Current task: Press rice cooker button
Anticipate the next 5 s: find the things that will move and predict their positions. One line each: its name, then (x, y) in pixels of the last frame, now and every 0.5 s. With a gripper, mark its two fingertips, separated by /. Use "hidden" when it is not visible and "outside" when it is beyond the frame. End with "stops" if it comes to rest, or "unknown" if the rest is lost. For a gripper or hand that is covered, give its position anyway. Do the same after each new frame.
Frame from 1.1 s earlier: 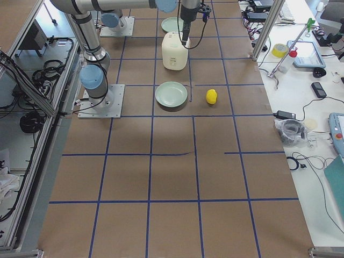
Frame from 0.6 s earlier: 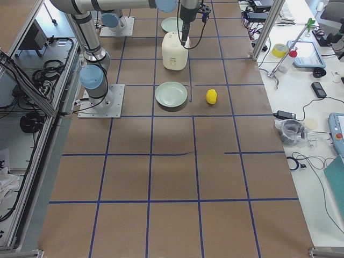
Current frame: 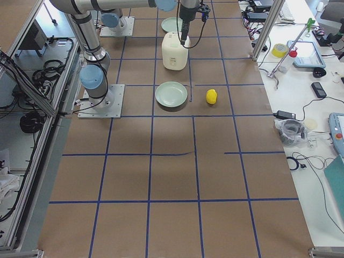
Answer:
black robot gripper: (182, 45)/(182, 44) (182, 45)/(182, 45) (182, 46)/(182, 45) (181, 44)/(181, 43) (180, 42)/(180, 41) (179, 40)/(179, 39) (178, 42)/(178, 41) (176, 44)/(176, 44) (174, 46)/(174, 46) (175, 45)/(175, 45) (176, 44)/(176, 44)

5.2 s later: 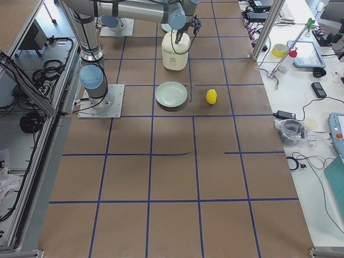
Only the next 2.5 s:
cream rice cooker lid: (176, 41) (176, 30) (176, 20) stops
black robot gripper: (176, 44)/(176, 43) (182, 40)/(182, 40) (188, 38)/(188, 37) (187, 41)/(187, 41) (187, 44)/(187, 44) (186, 47)/(186, 46)

